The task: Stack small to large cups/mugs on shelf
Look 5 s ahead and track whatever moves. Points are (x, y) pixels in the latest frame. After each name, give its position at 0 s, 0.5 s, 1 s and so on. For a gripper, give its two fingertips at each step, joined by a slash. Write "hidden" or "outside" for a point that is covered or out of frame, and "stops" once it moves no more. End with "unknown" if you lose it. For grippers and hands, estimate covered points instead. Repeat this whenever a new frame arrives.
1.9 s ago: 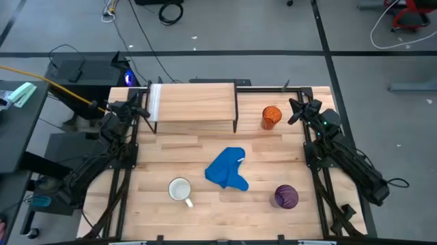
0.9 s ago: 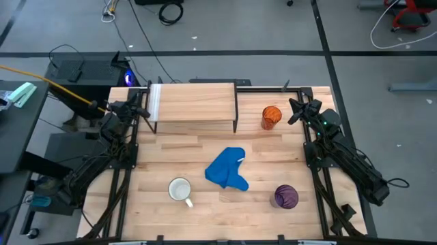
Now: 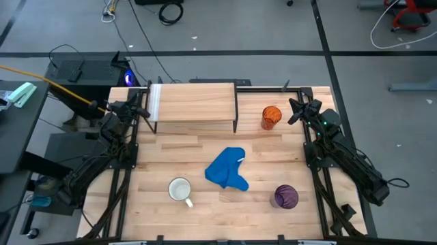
robot's left gripper: (137, 93)/(140, 94) (137, 93)/(140, 94) (137, 93)/(140, 94) (137, 93)/(140, 94) (137, 94)/(140, 94) (137, 91)/(138, 90) (123, 86)/(122, 87) (99, 90)/(98, 92) (94, 92)/(93, 94) (134, 102)/(133, 103) (137, 102)/(137, 103)
robot's right gripper: (289, 99)/(290, 99) (289, 99)/(290, 99) (289, 99)/(290, 99) (289, 99)/(290, 99) (289, 99)/(290, 99) (290, 97)/(291, 97) (293, 93)/(294, 93) stops

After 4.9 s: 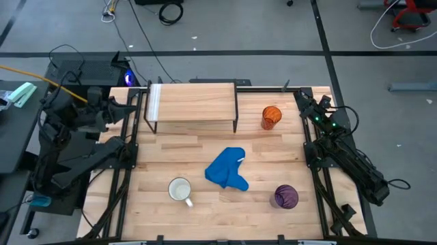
robot's left gripper: (137, 106)/(137, 107) (157, 94)/(157, 95) (191, 129)/(191, 130) (182, 162)/(182, 163) (162, 167)/(162, 167) (161, 164)/(161, 164) (160, 160)/(160, 161) (161, 158)/(161, 158) stops
robot's right gripper: (294, 92)/(294, 92) (294, 92)/(294, 92) (294, 92)/(294, 92) (293, 93)/(293, 93) (291, 94)/(292, 94) (291, 84)/(291, 84) (290, 92)/(290, 92) (281, 98)/(281, 98) (278, 100)/(281, 98) (278, 110)/(282, 108) (276, 109)/(280, 107)

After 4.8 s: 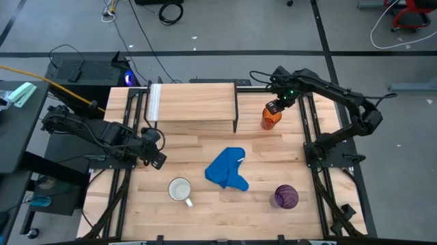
orange translucent cup: (271, 118) (271, 118) (272, 118) (272, 118) (272, 122) (267, 125) (236, 133) (222, 140) (218, 141) stops
robot's right gripper: (276, 110)/(279, 108) (275, 111)/(279, 109) (276, 113)/(279, 111) (276, 118)/(278, 116) (276, 119)/(276, 119) (272, 120)/(272, 120) (238, 125)/(239, 125) (224, 133)/(224, 133) (219, 135)/(219, 135) stops

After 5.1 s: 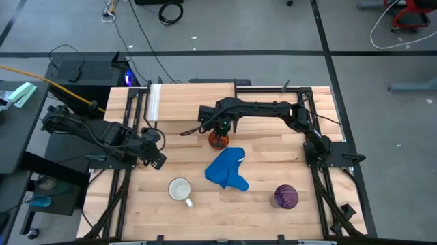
robot's right gripper: (220, 134)/(220, 134) (220, 134)/(220, 134) (220, 134)/(220, 134) (219, 136)/(219, 135) (218, 138)/(219, 134) (219, 136)/(220, 132) (223, 127)/(225, 123) (264, 124)/(266, 121) (281, 169)/(283, 165) (304, 186)/(306, 182) (298, 190)/(301, 186)

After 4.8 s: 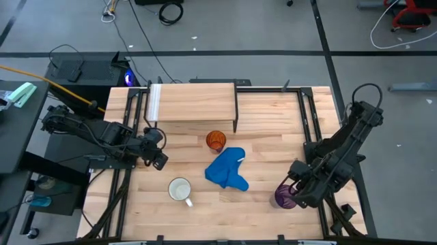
purple translucent cup: (285, 197) (285, 197) (285, 197) (285, 197) (284, 196) (281, 195) (245, 162) (219, 143) (200, 134) (194, 141) (193, 145)
robot's left gripper: (165, 156)/(166, 157) (165, 156)/(166, 157) (165, 156)/(166, 157) (165, 156)/(166, 157) (165, 156)/(166, 157) (165, 157)/(166, 158) (160, 160)/(160, 161) (156, 163)/(156, 163) (149, 166)/(150, 166) stops
robot's right gripper: (299, 190)/(302, 186) (294, 189)/(297, 185) (290, 188)/(293, 184) (290, 190)/(293, 185) (289, 190)/(291, 187) (285, 186)/(285, 186) (258, 160)/(258, 160) (221, 115)/(221, 115) (209, 120)/(209, 120) (199, 132)/(199, 132) (197, 136)/(197, 136)

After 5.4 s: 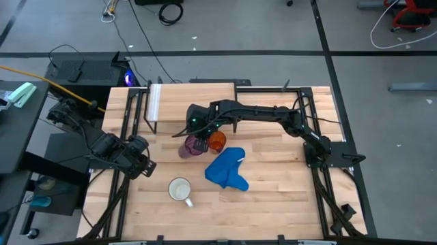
robot's right gripper: (196, 137)/(196, 137) (199, 137)/(199, 137) (198, 138)/(198, 138) (197, 139)/(197, 139) (198, 139)/(198, 139) (197, 140)/(197, 138) (195, 140)/(196, 137) (192, 139)/(193, 136) (191, 135)/(192, 132) stops

